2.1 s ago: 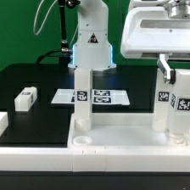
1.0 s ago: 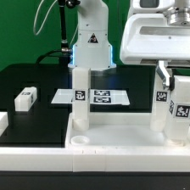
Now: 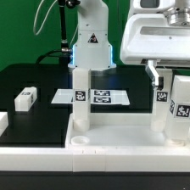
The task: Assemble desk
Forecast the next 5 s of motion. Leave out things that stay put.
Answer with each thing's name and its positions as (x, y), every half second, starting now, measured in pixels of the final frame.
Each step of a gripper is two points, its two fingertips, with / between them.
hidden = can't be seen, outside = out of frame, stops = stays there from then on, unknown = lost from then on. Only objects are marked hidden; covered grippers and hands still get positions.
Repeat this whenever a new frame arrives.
gripper: (164, 88)/outside (167, 69)/outside (163, 73)/outside (168, 84)/outside (170, 88)/outside (178, 88)/outside (171, 88)/(184, 91) (178, 88)/(185, 91) (171, 86)/outside (165, 87)/outside (168, 93)/outside

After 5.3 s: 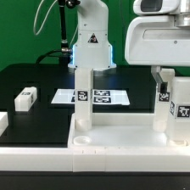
gripper: (169, 93)/outside (176, 94)/outside (175, 95)/(184, 98) (176, 94)/outside (178, 93)/outside (164, 94)/outside (166, 97)/outside (174, 97)/outside (171, 97)/(185, 101) (177, 96)/(185, 102) (176, 96)/outside

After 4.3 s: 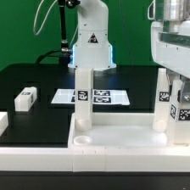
gripper: (177, 96)/(184, 101) (173, 95)/outside (171, 98)/outside (164, 99)/outside (175, 99)/outside (174, 97)/(188, 102) (183, 97)/(188, 102) (167, 94)/outside (162, 96)/outside (165, 97)/outside (169, 97)/(186, 100)

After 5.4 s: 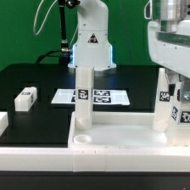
white desk leg: (182, 116) (182, 116) (180, 116) (180, 116) (176, 116) (176, 116) (176, 116) (172, 115) (169, 115) stops
white desk top: (129, 133) (129, 133) (128, 134) (128, 134) (127, 133) (127, 133) (125, 131) (122, 129) (121, 132) stops
gripper: (177, 95)/(183, 100) (176, 95)/(184, 100) (174, 95)/outside (156, 102)/outside (164, 102)/(188, 104) (171, 101)/(186, 105) (183, 101)/(185, 107) (180, 102)/(179, 108) (165, 72)/(167, 79) (162, 70)/(164, 77) (136, 62)/(143, 65)

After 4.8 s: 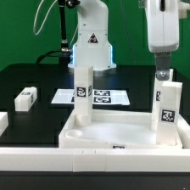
white desk leg: (26, 99) (26, 99) (26, 99) (26, 99) (26, 99) (26, 99) (26, 99) (26, 99) (26, 99) (29, 99) (32, 97)
gripper: (160, 71)/(163, 77) (89, 49)/(103, 47) (74, 47)/(97, 44) (30, 75)/(57, 74) (17, 79)/(45, 77) outside/(22, 90) (2, 97)/(30, 94) (4, 101)/(32, 99) (14, 101)/(39, 100) (21, 101)/(31, 100) (20, 101)/(31, 100)

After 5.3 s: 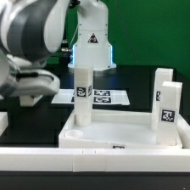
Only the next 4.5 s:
white desk leg: (33, 95) (28, 84) (26, 77) (27, 66) (39, 50) (43, 60) (59, 67) (65, 77) (71, 87) (73, 97)
gripper: (21, 87)/(32, 87) (16, 83)/(27, 83) (12, 50)/(27, 49) (12, 51)/(27, 50) (30, 29)/(45, 28) (33, 35)/(50, 35) (49, 38)/(67, 38) (57, 50)/(74, 51) (65, 63)/(82, 64) (67, 72)/(84, 74)

